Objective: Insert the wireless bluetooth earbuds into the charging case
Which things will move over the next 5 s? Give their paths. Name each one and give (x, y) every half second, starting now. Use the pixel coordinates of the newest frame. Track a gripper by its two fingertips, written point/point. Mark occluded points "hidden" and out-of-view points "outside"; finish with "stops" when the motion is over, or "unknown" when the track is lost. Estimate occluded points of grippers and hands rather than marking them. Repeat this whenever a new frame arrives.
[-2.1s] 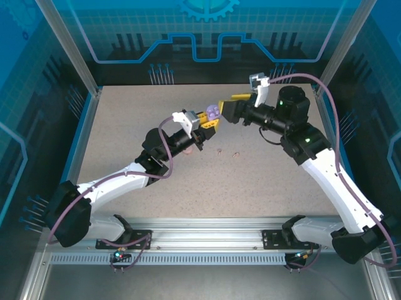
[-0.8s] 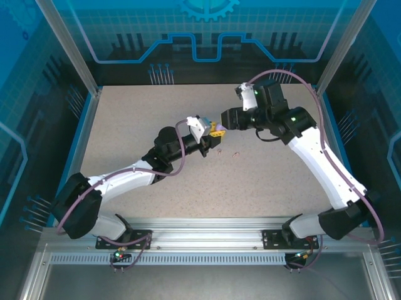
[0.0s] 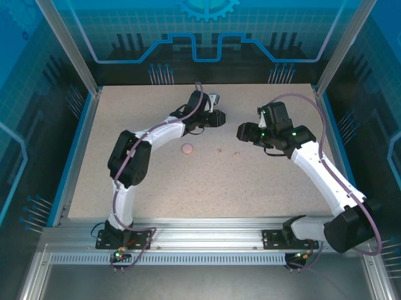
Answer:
pink charging case: (187, 149) (187, 149) (187, 149) (187, 149) (187, 149) (187, 149) (187, 149) (187, 149) (189, 150) (199, 142) (201, 138)
robot's left gripper: (221, 119)/(224, 119) (222, 134)/(225, 133) (216, 136)/(224, 134) (204, 123)/(217, 122) (161, 116)/(181, 111) (136, 122)/(154, 112) (132, 128)/(149, 115) (130, 131)/(146, 117) (131, 133)/(147, 118) (152, 151)/(164, 138) (176, 151)/(187, 141)
robot's right gripper: (240, 133)/(255, 137) (240, 132)/(255, 136) (240, 132)/(255, 136) (237, 133)/(252, 137) (206, 136)/(223, 138) (182, 138)/(199, 138) (180, 146)/(195, 145) (181, 148)/(194, 148) (184, 149)/(194, 150) (194, 141)/(204, 143) (198, 134)/(206, 138)

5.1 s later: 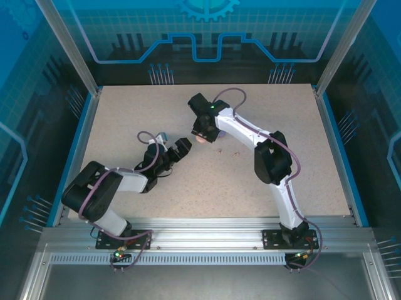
pink charging case: (201, 137) (198, 137) (199, 138) (199, 137) (199, 137) (199, 139) (199, 139) (199, 139) (200, 139) (202, 139) (209, 141)
robot's left gripper: (178, 151)/(189, 142) (184, 152)/(192, 145) (189, 146)/(196, 139) (192, 143)/(197, 137) (192, 143)/(198, 137) (191, 144)/(196, 138) (194, 146)/(199, 141) (197, 141)/(201, 137) (198, 141)/(200, 139) (199, 141)/(201, 140) (210, 142)/(212, 141)
robot's right gripper: (198, 134)/(206, 138) (195, 134)/(203, 139) (195, 136)/(203, 141) (196, 134)/(204, 139) (197, 134)/(204, 139) (196, 136)/(204, 141) (196, 136)/(203, 142) (195, 136)/(202, 141) (195, 136)/(202, 141) (209, 113)/(221, 123) (227, 135)/(240, 140)

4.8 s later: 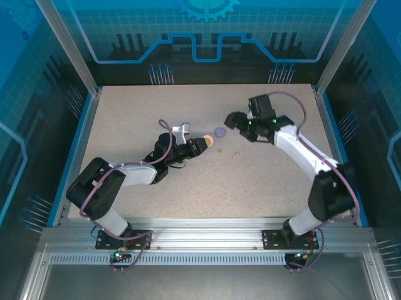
pink charging case: (207, 141) (212, 141) (215, 141) (214, 140) (214, 140) (214, 138) (214, 136) (217, 135) (220, 138) stops
robot's left gripper: (207, 143)/(209, 142) (213, 142)/(215, 142) (213, 144)/(214, 143) (213, 142)/(215, 142) (213, 141)/(215, 141) (213, 141)/(215, 141) (212, 139)/(214, 138) (203, 136)/(213, 135) (203, 126)/(212, 126) (215, 143)/(219, 143) (216, 145)/(220, 145)
robot's right gripper: (227, 123)/(240, 131) (223, 137)/(233, 139) (218, 140)/(227, 142) (226, 144)/(234, 147) (222, 141)/(227, 142) (217, 141)/(221, 142) (216, 139)/(216, 139) (219, 136)/(220, 136) (226, 139)/(226, 139) (224, 136)/(225, 136) (223, 136)/(223, 136)

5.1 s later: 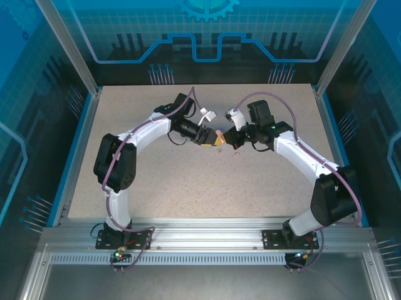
pink charging case: (219, 137) (219, 138) (219, 138) (212, 139) (194, 134) (189, 119) (180, 112) stops
robot's left gripper: (217, 145)/(220, 144) (217, 143)/(220, 142) (218, 142)/(219, 142) (211, 142)/(213, 143) (195, 137)/(197, 138) (190, 121)/(193, 124) (181, 114)/(185, 116) stops
robot's right gripper: (223, 137)/(223, 136) (224, 137)/(224, 137) (223, 137)/(224, 137) (223, 131)/(231, 127) (230, 131)/(241, 131) (220, 145)/(232, 147) (217, 147)/(228, 148) (215, 148)/(224, 148) (216, 149)/(223, 150) stops

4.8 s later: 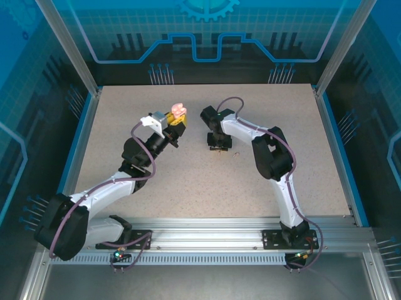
pink charging case: (179, 111) (179, 111) (180, 112) (180, 112) (183, 113) (188, 116) (204, 121) (213, 118) stops
robot's left gripper: (180, 113)/(184, 115) (180, 113)/(184, 115) (181, 114)/(185, 116) (182, 114)/(185, 116) (182, 114)/(185, 116) (189, 118)/(192, 121) (205, 124)/(208, 127) (214, 117)/(218, 122) stops
robot's right gripper: (216, 150)/(221, 150) (216, 150)/(222, 151) (217, 151)/(222, 152) (219, 152)/(221, 152) (221, 149)/(222, 149) (223, 123)/(225, 123) (232, 97)/(234, 97) (222, 104)/(224, 103) (218, 108)/(219, 107) (215, 111)/(217, 110) (214, 111)/(215, 110)

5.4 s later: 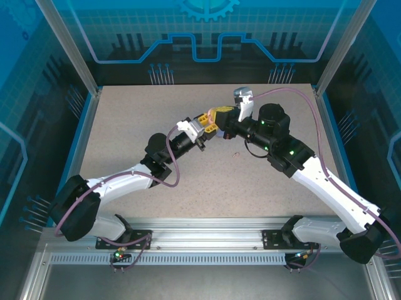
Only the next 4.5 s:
pink charging case: (214, 116) (214, 116) (212, 117) (207, 117) (199, 118) (190, 118) stops
pink earbud: hidden hidden hidden (204, 120) (198, 120) (190, 120) stops
robot's left gripper: (215, 117)/(218, 121) (215, 117)/(218, 121) (216, 118)/(219, 122) (211, 118)/(214, 122) (198, 121)/(201, 124) (191, 120)/(195, 123) stops
robot's right gripper: (215, 111)/(216, 110) (215, 113)/(216, 112) (211, 120)/(218, 115) (242, 102)/(258, 102) (239, 141)/(253, 149) (234, 149)/(242, 155) (233, 152)/(240, 158) (235, 152)/(241, 157) (235, 153)/(239, 156) (236, 153)/(238, 154)

